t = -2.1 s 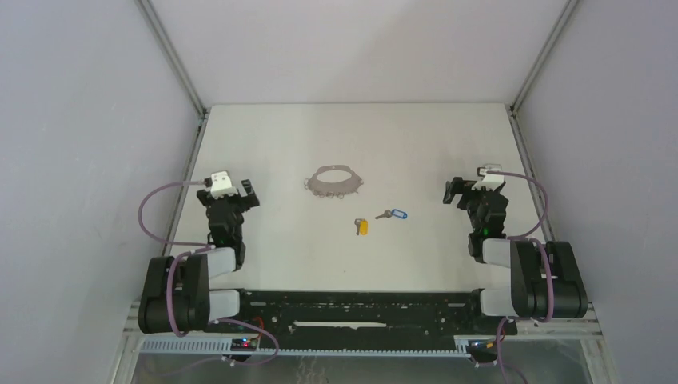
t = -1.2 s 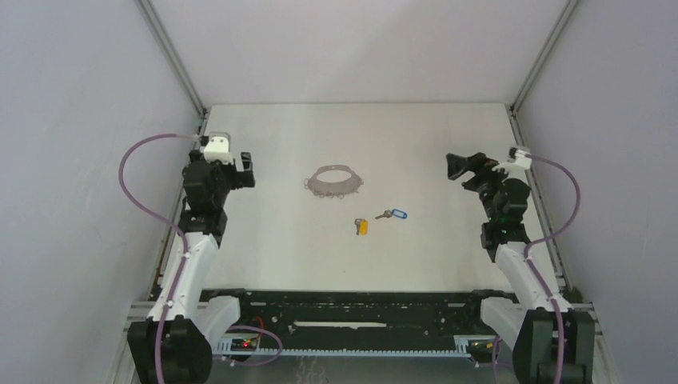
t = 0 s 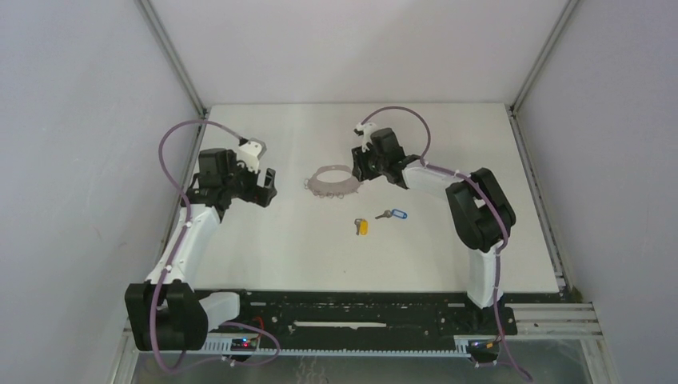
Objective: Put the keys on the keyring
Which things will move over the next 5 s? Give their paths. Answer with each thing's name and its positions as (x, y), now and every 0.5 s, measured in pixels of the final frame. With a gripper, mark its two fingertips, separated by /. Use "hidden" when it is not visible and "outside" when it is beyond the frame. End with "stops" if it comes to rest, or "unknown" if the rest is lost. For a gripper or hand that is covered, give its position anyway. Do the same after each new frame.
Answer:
metal plate with keyrings: (334, 181) (334, 181) (334, 181) (335, 191) (338, 214) (310, 225) (306, 239) (306, 255) (310, 241) (309, 228) (314, 230)
robot's left gripper: (251, 180)/(275, 192) (251, 182)/(275, 194) (252, 185)/(275, 197) (255, 183)/(276, 200) (274, 181)/(288, 208) (286, 202)/(295, 228) (294, 210)/(301, 241) (297, 218)/(302, 247) (300, 223)/(303, 244) (301, 223)/(303, 230) (302, 224)/(302, 224)
robot's right gripper: (353, 173)/(363, 169) (358, 180)/(365, 177) (360, 179)/(360, 179) (356, 187)/(356, 187) (323, 196)/(323, 196) (313, 218)/(313, 218) (304, 224)/(304, 224) (297, 222)/(297, 222) (292, 222)/(292, 222) stops

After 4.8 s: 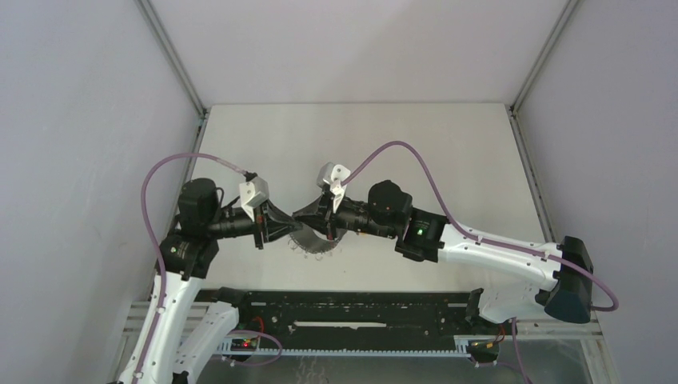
metal plate with keyrings: (317, 231) (310, 228) (306, 218) (304, 203) (304, 195) (304, 193) (303, 196) (312, 219) (315, 227) stops
robot's left gripper: (302, 224)/(302, 224) (298, 222)/(298, 222) (293, 221)/(293, 221) (288, 203)/(288, 203) (288, 197)/(288, 197) (288, 196)/(288, 196) (289, 200)/(289, 200) (297, 222)/(297, 222) (299, 230)/(299, 230) (297, 230)/(297, 230) (291, 203)/(297, 225)
robot's right gripper: (293, 217)/(293, 217) (296, 230)/(297, 225) (313, 237)/(314, 223) (303, 239)/(304, 228) (292, 213)/(295, 204) (289, 201)/(290, 197) (294, 209)/(297, 199) (320, 224)/(318, 199) (316, 234)/(313, 213) (312, 229)/(312, 229) (312, 219)/(312, 219)

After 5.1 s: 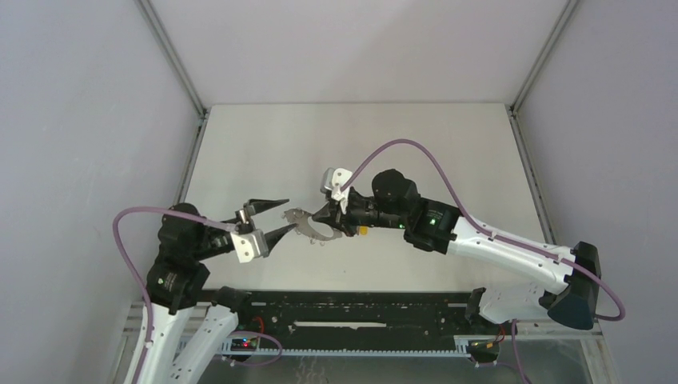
metal plate with keyrings: (314, 224) (312, 220) (312, 217) (314, 222) (317, 229) (326, 249) (336, 267) (337, 275) (338, 283) stops
robot's left gripper: (290, 201)/(297, 223) (295, 208)/(299, 219) (285, 189)/(292, 197) (290, 181)/(299, 197) (294, 197)/(300, 216) (305, 225)/(304, 256) (308, 244)/(299, 272) (311, 245)/(304, 268) (309, 252)/(301, 276) (310, 256)/(300, 282) (307, 268)/(300, 281)
robot's right gripper: (313, 218)/(313, 218) (310, 207)/(310, 207) (310, 205)/(310, 205) (310, 207)/(310, 207) (312, 221)/(312, 221) (322, 246)/(322, 246) (341, 264)/(341, 264) (321, 250)/(321, 250) (326, 267)/(326, 267) stops

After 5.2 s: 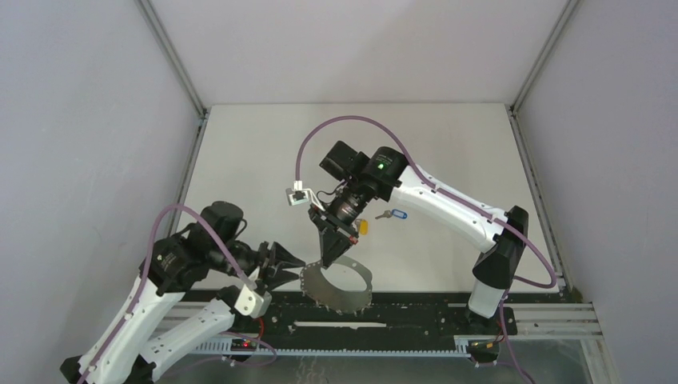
robot's left gripper: (305, 266)/(300, 277) (305, 259)/(299, 278) (307, 254)/(303, 274) (303, 256)/(302, 263) (302, 262)/(302, 262) (300, 261)/(300, 261) (301, 260)/(301, 260) (302, 260)/(302, 260) (303, 247)/(302, 252) (301, 251)/(301, 255) (301, 254)/(301, 254)

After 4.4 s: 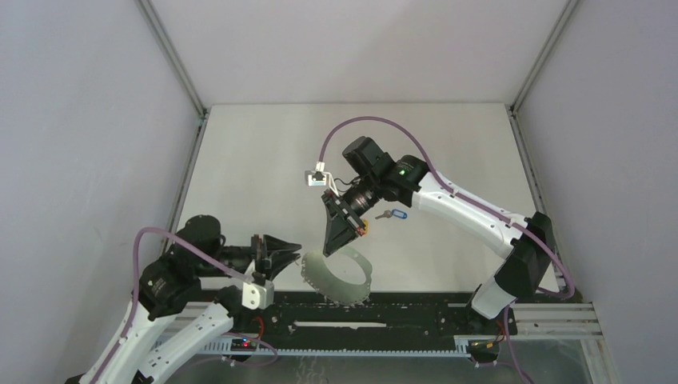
robot's left gripper: (302, 248)/(301, 255) (301, 253)/(301, 253) (301, 255)/(301, 255) (302, 255)/(302, 255) (301, 252)/(301, 252) (298, 246)/(295, 266) (305, 243)/(303, 262) (308, 248)/(306, 264) (307, 245)/(307, 249) (307, 244)/(306, 256) (310, 236)/(306, 263)

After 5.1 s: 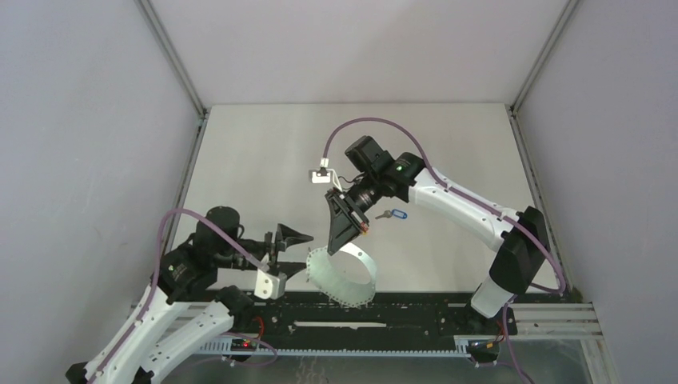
metal plate with keyrings: (342, 275) (343, 273) (343, 273) (343, 274) (342, 272) (338, 262) (326, 249) (329, 247) (345, 251) (347, 252) (340, 252)
robot's left gripper: (313, 240)/(309, 264) (310, 239)/(309, 251) (312, 231)/(311, 255) (314, 247)/(311, 258) (309, 250)/(309, 250) (307, 248)/(307, 248) (313, 236)/(313, 236) (325, 234)/(325, 234) (331, 238)/(331, 238) stops
robot's right gripper: (329, 251)/(329, 251) (331, 248)/(331, 248) (331, 249)/(331, 249) (329, 251)/(329, 251) (330, 248)/(330, 248) (329, 243)/(329, 243) (330, 238)/(330, 232) (336, 222)/(335, 214) (335, 232)/(334, 226) (333, 233)/(333, 231) (332, 233)/(332, 233)

